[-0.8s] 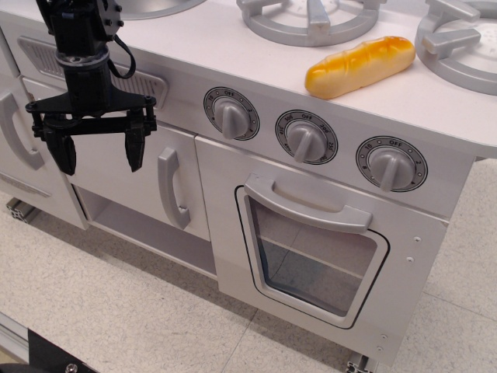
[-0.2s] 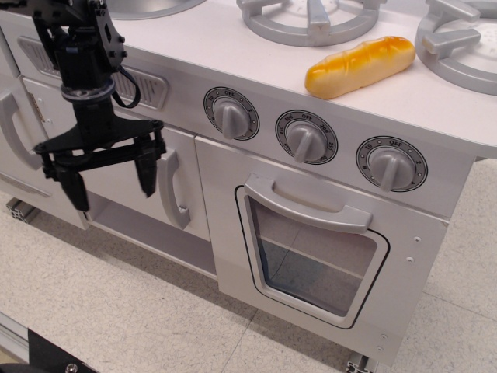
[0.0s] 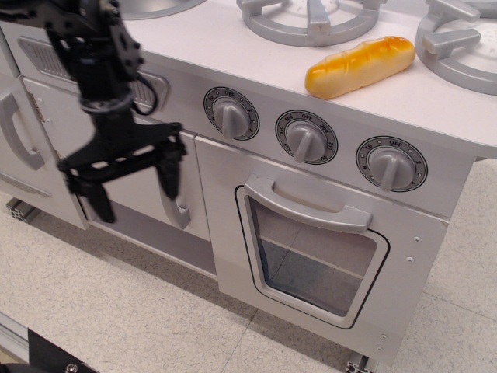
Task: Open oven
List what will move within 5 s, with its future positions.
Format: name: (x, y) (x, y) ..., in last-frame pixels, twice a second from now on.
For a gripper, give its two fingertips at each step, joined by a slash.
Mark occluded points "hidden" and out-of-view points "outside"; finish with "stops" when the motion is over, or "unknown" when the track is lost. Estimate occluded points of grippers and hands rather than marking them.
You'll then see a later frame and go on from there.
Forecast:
white oven door with window: (312, 250) (312, 250) (312, 250) (312, 250) (308, 264) (304, 278) (304, 277) (304, 277) (304, 277) (305, 303) (310, 330)
black two-finger gripper: (109, 222)/(172, 199) (181, 229)/(225, 185) (231, 233)/(268, 184) (255, 238)/(289, 189) (237, 260)/(276, 211) (202, 273)/(249, 226) (154, 245)/(213, 206) (153, 227)/(212, 202) (151, 209)/(212, 198) (137, 254)/(203, 250) (175, 310)/(244, 294)

